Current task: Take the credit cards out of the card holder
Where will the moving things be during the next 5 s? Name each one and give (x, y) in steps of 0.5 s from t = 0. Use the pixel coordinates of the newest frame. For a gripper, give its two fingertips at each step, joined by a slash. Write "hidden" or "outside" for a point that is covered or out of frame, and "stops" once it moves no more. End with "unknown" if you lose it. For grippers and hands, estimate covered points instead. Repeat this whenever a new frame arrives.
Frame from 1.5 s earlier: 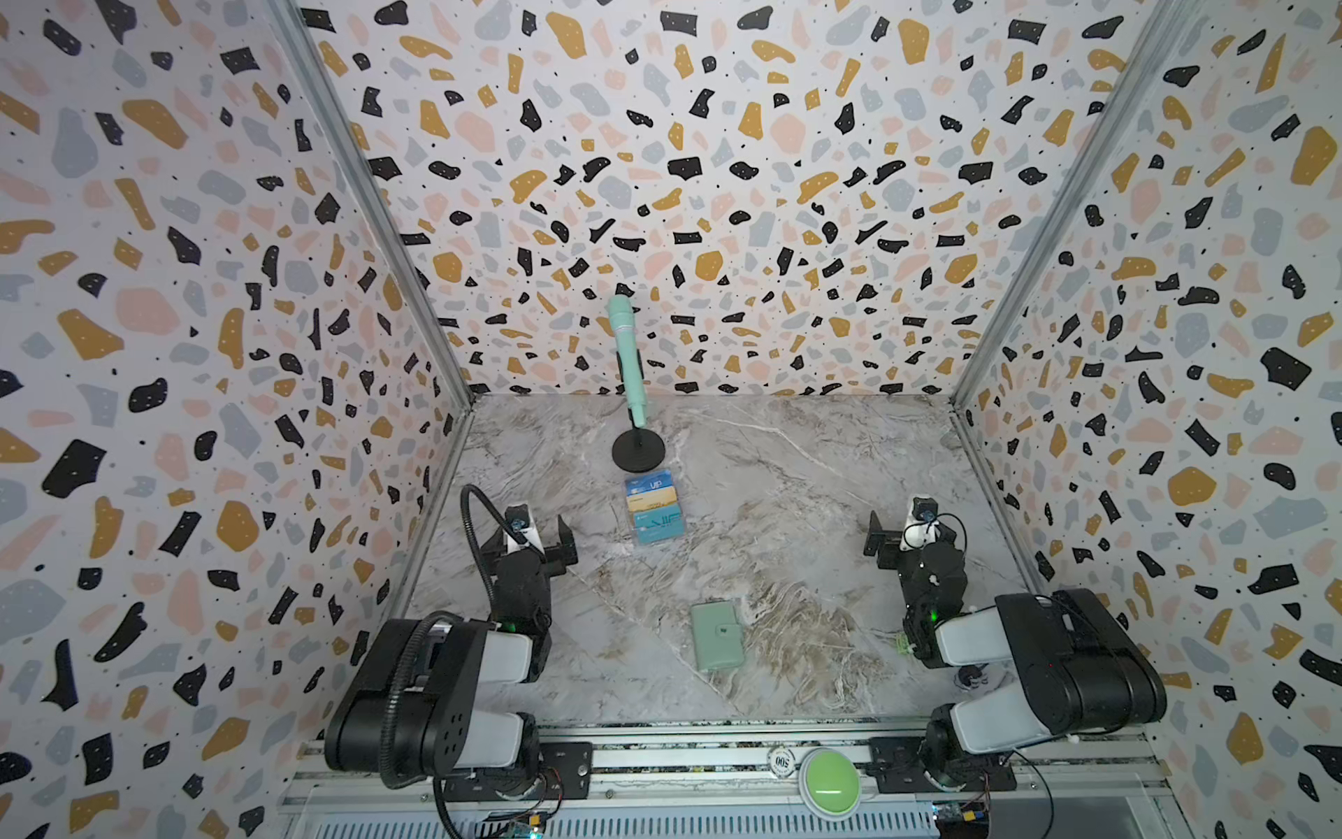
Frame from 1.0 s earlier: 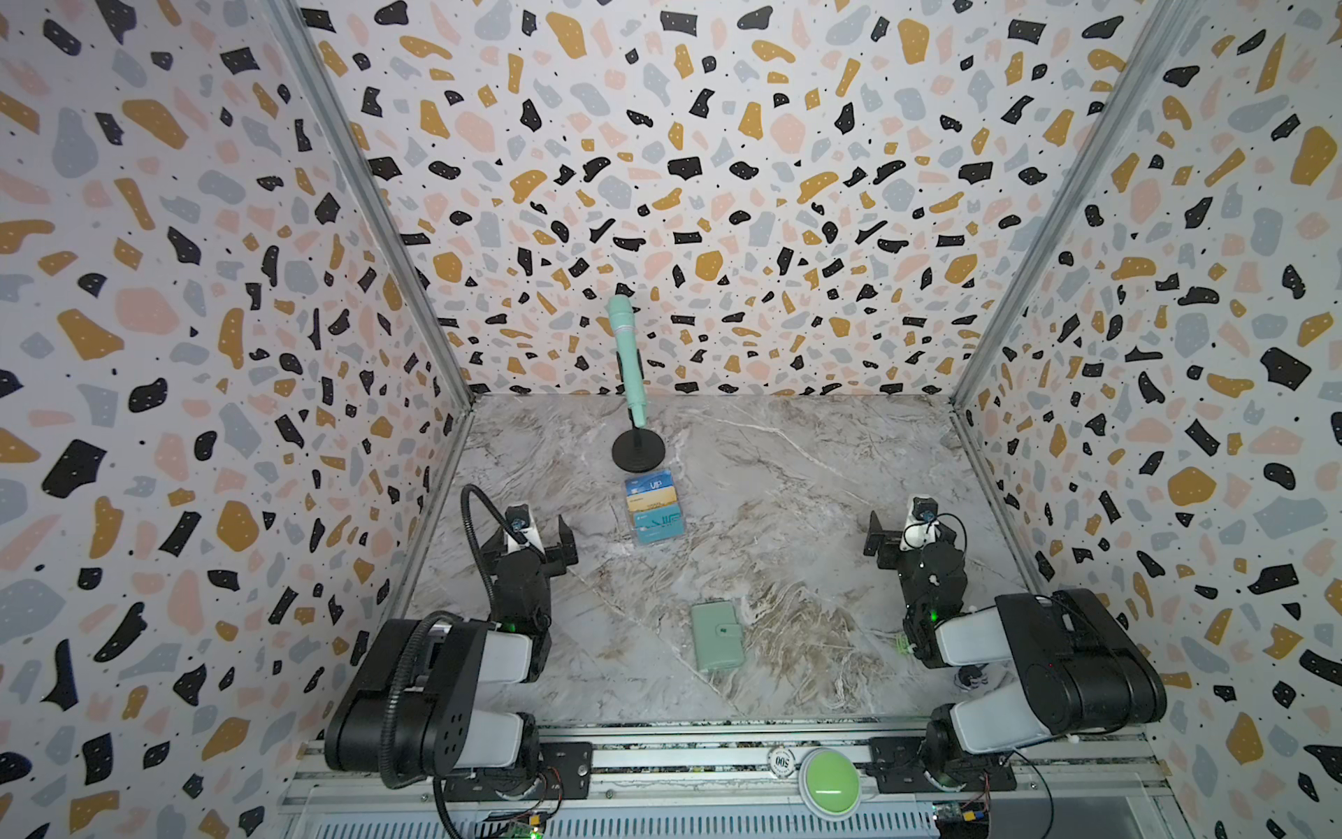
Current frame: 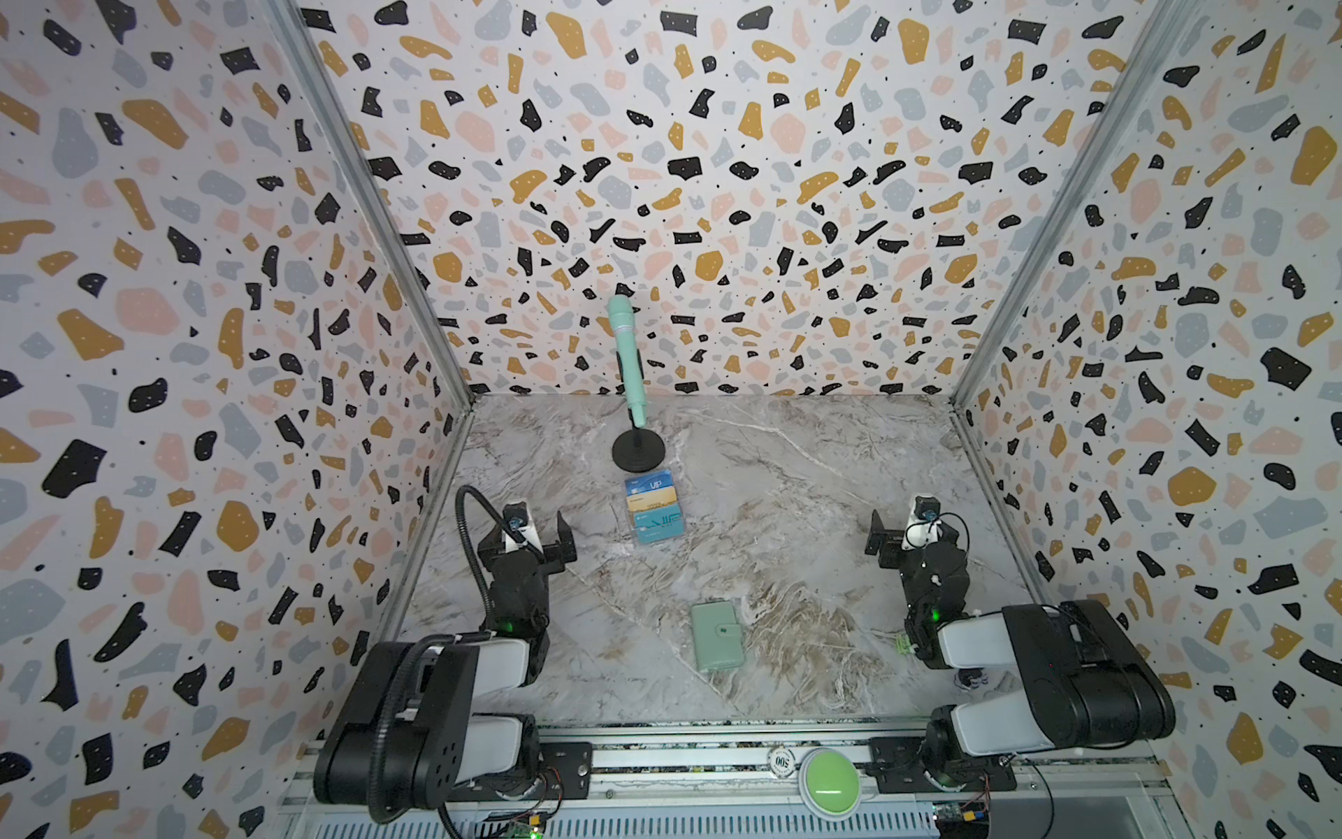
robot's left gripper: (500, 525)/(556, 516) (494, 506)/(551, 489) (538, 500)/(590, 490) (584, 534)/(627, 533) (628, 593)/(659, 594) (662, 625)/(687, 626) (675, 633)/(695, 631) (680, 648)/(699, 646) (694, 650)/(711, 647) (699, 648)/(716, 644) (700, 640)/(718, 636)
robot's right gripper: (881, 510)/(933, 515) (882, 486)/(935, 492) (823, 495)/(867, 493) (795, 539)/(826, 534) (762, 592)/(783, 588) (749, 621)/(764, 620) (740, 627)/(752, 626) (735, 634)/(746, 633) (734, 636)/(744, 635) stops

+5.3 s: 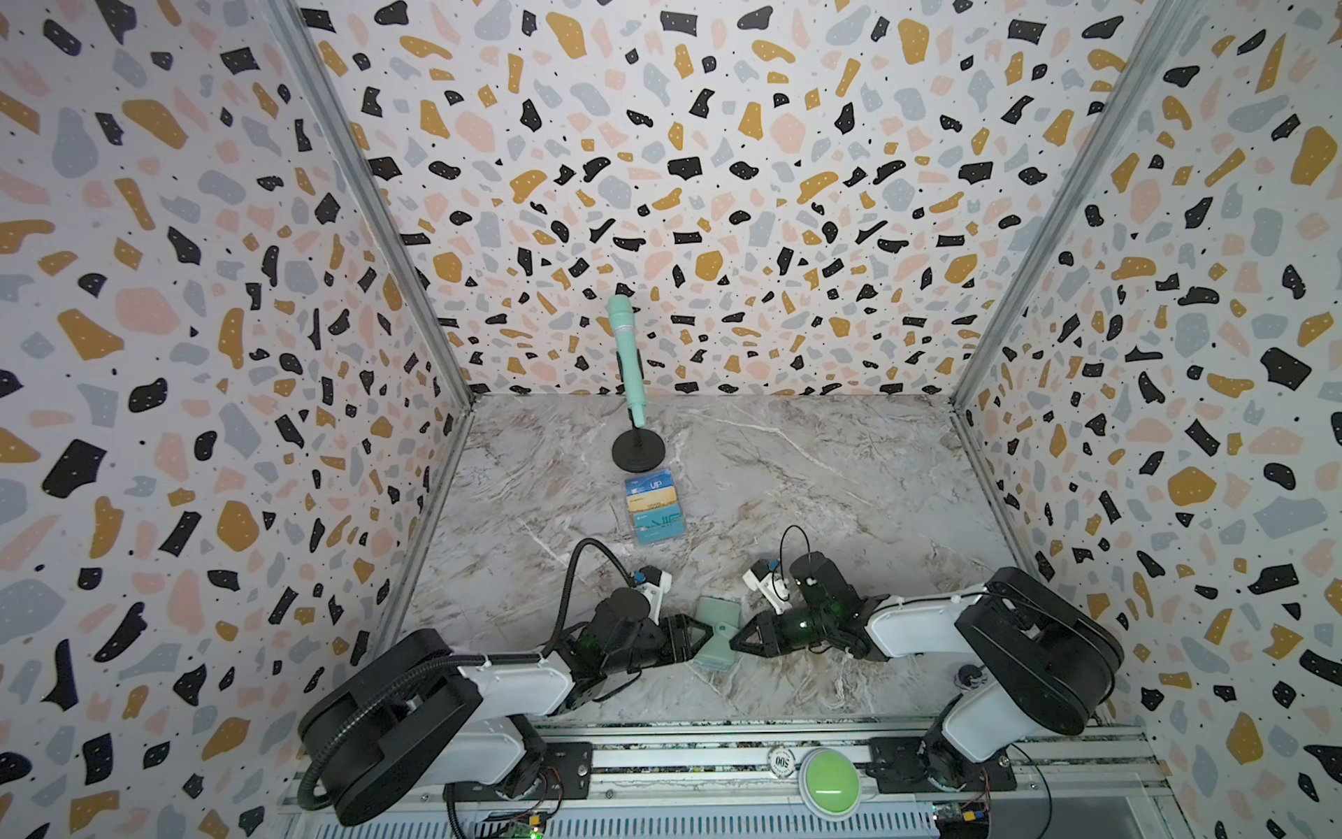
mint green card holder: (715, 631) (711, 629) (709, 625) (709, 621) (709, 615) (702, 596) (692, 580) stops
robot's left gripper: (690, 636)/(711, 632) (688, 633)/(712, 631) (696, 639)/(717, 636) (701, 634)/(715, 632) (702, 631)/(707, 631) (694, 606)/(699, 606) (688, 591)/(693, 591) stops
robot's right gripper: (729, 643)/(735, 642) (729, 642)/(734, 641) (726, 636)/(729, 635) (725, 632)/(728, 632) (725, 619)/(734, 618) (707, 571)/(721, 567) (691, 571)/(705, 567) (694, 569)/(704, 567) (698, 567)/(702, 566) stops

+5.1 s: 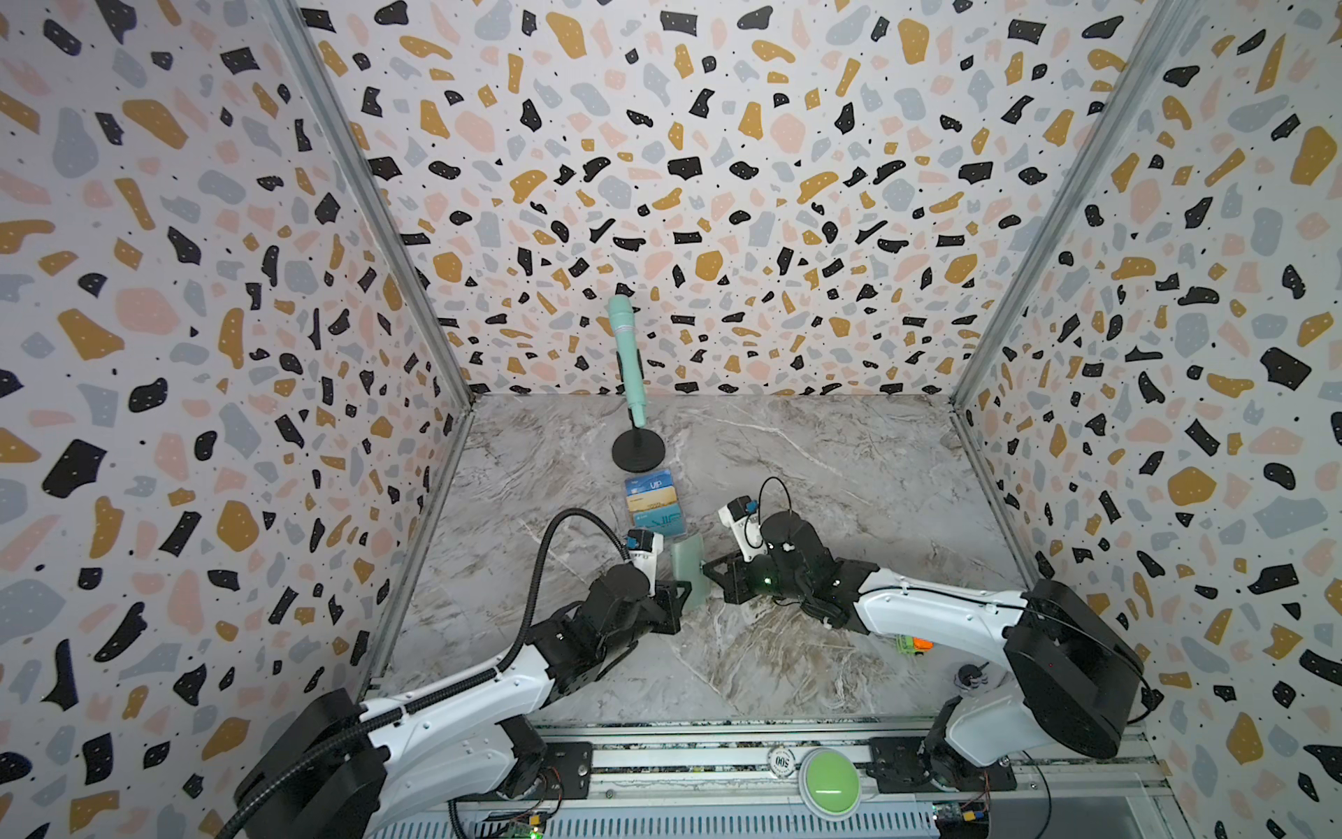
mint green card holder: (688, 573) (688, 571) (702, 562) (720, 550) (735, 547) stops
robot's left gripper: (681, 584)/(686, 584) (678, 581)/(683, 581) (695, 573)/(700, 574) (717, 560)/(721, 561) (729, 560)/(732, 562) (731, 561)/(733, 563) (730, 562)/(732, 564) (730, 566)/(732, 568) (729, 565)/(731, 568) (724, 562)/(730, 569) (705, 550)/(720, 560)
robot's right gripper: (706, 566)/(706, 566) (720, 562)/(720, 562) (732, 563)/(742, 562) (764, 556)/(773, 555) (757, 558)/(761, 555) (768, 561)/(771, 559) (769, 563)/(771, 560) (760, 572)/(762, 568) stops

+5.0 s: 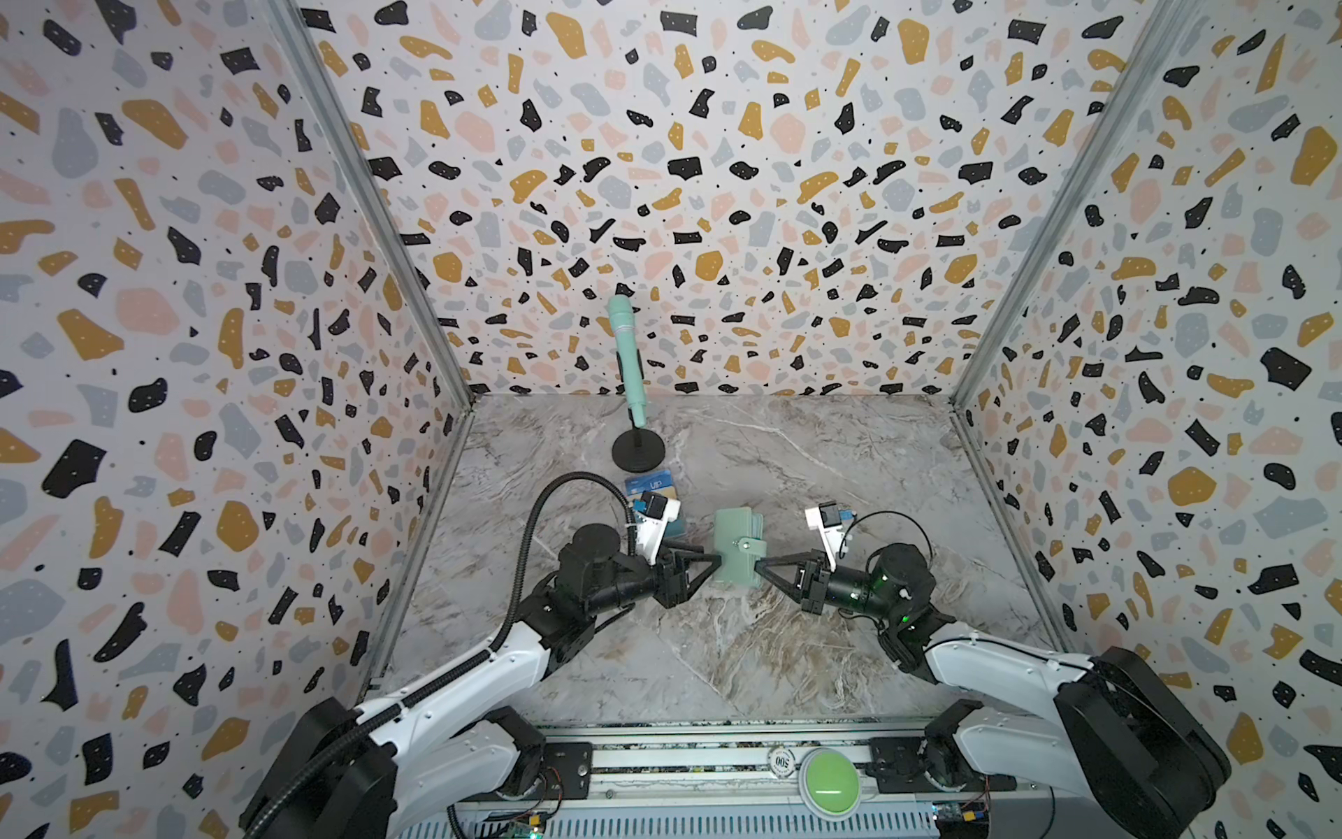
mint green card holder: (736, 547) (736, 543) (727, 549) (720, 553) (711, 573) stops
robot's left gripper: (704, 550)/(719, 560) (700, 546)/(720, 558) (700, 548)/(716, 557) (697, 559)/(699, 560) (689, 581)/(690, 581) (686, 592)/(687, 592) (684, 598)/(687, 599) (680, 599)/(687, 600) (675, 600)/(682, 601) (659, 594)/(672, 596) (666, 584)/(676, 586)

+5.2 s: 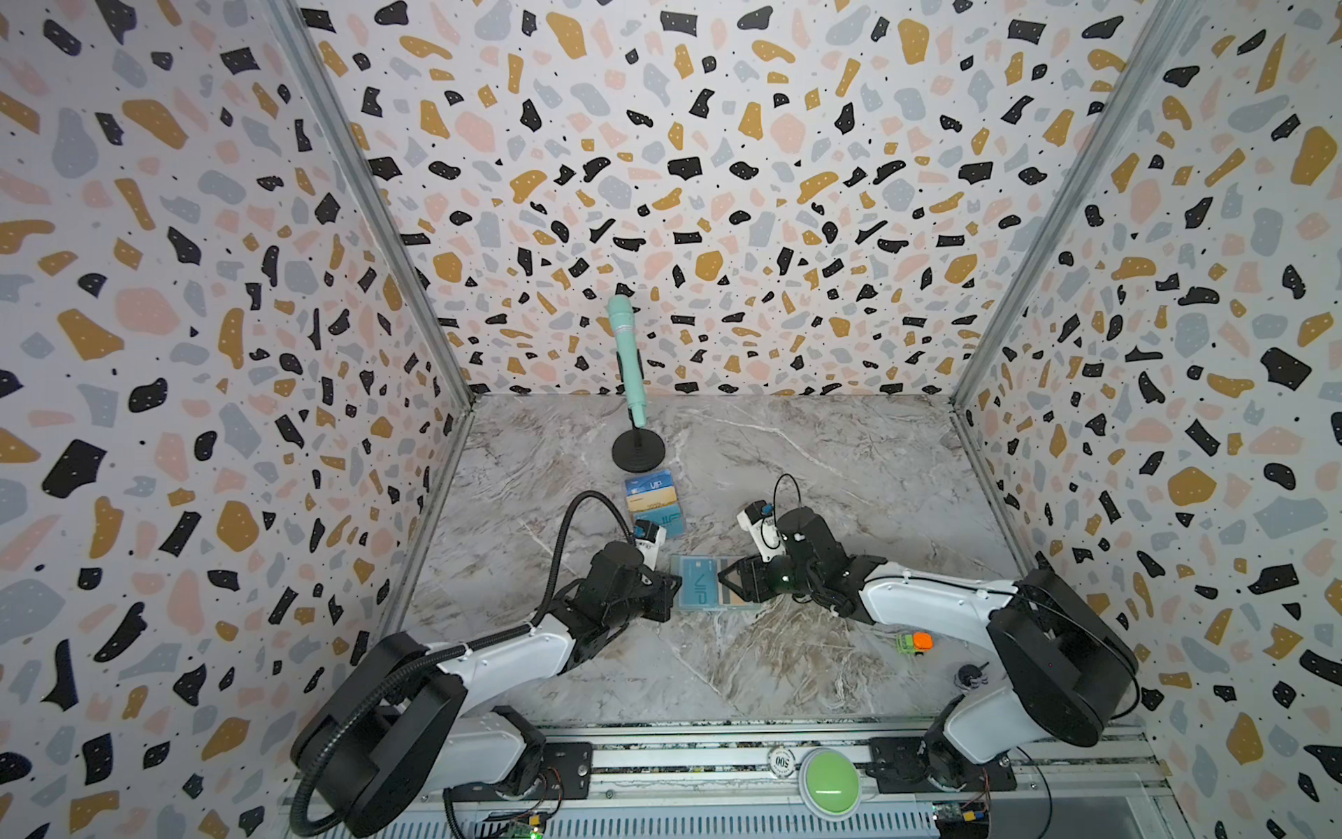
robot's right gripper: (720, 574)/(737, 569) (713, 572)/(734, 566) (732, 573)/(756, 568) (736, 575)/(758, 572) (737, 578)/(754, 577) (736, 580)/(750, 579) (732, 580)/(746, 579) (728, 578)/(741, 578) (720, 571)/(732, 571) (711, 572)/(721, 571) (699, 582)/(711, 581)

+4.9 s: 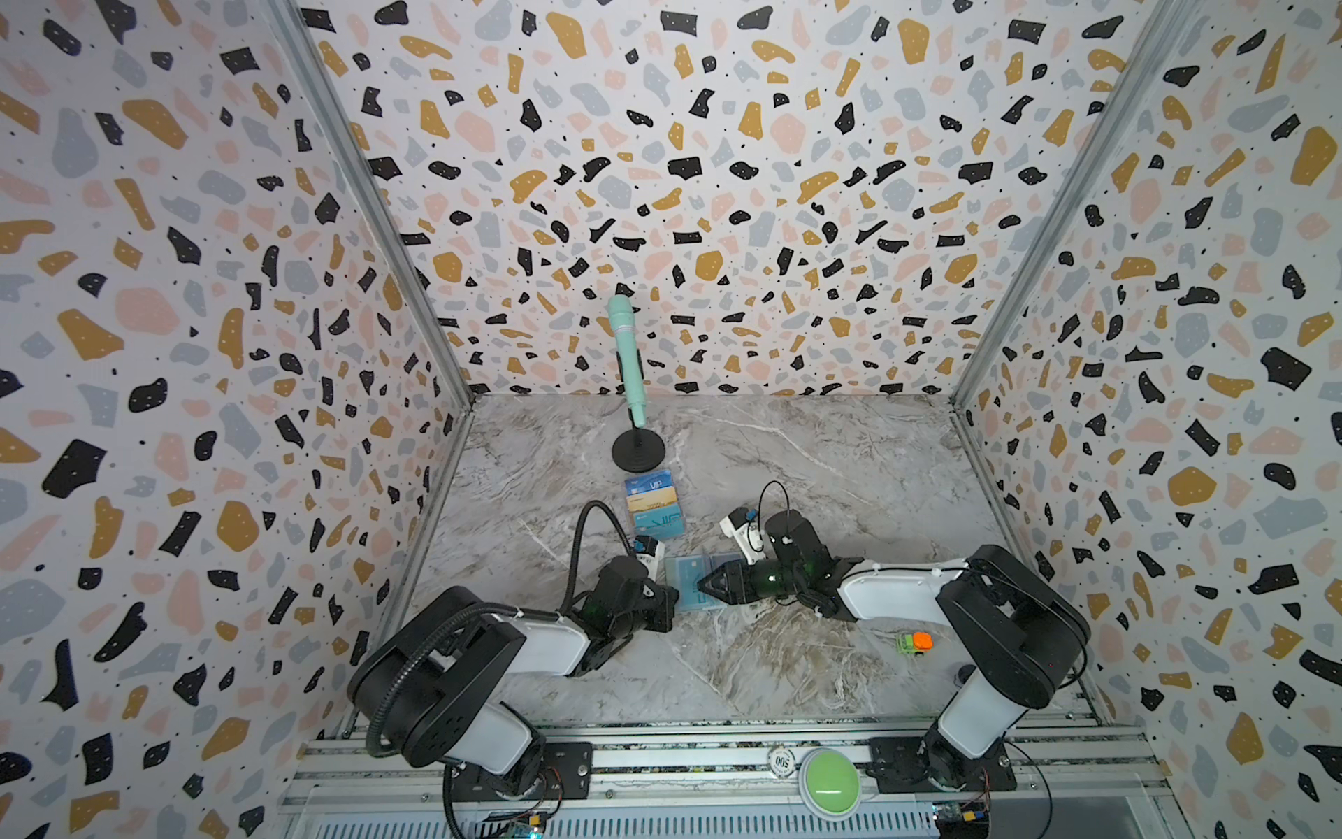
robot's right gripper: (699, 582)/(711, 581) (703, 580)/(716, 579) (722, 577)/(740, 576) (727, 574)/(747, 573) (722, 575)/(741, 574) (720, 579)/(736, 580) (716, 574)/(731, 574) (711, 570)/(725, 570) stops

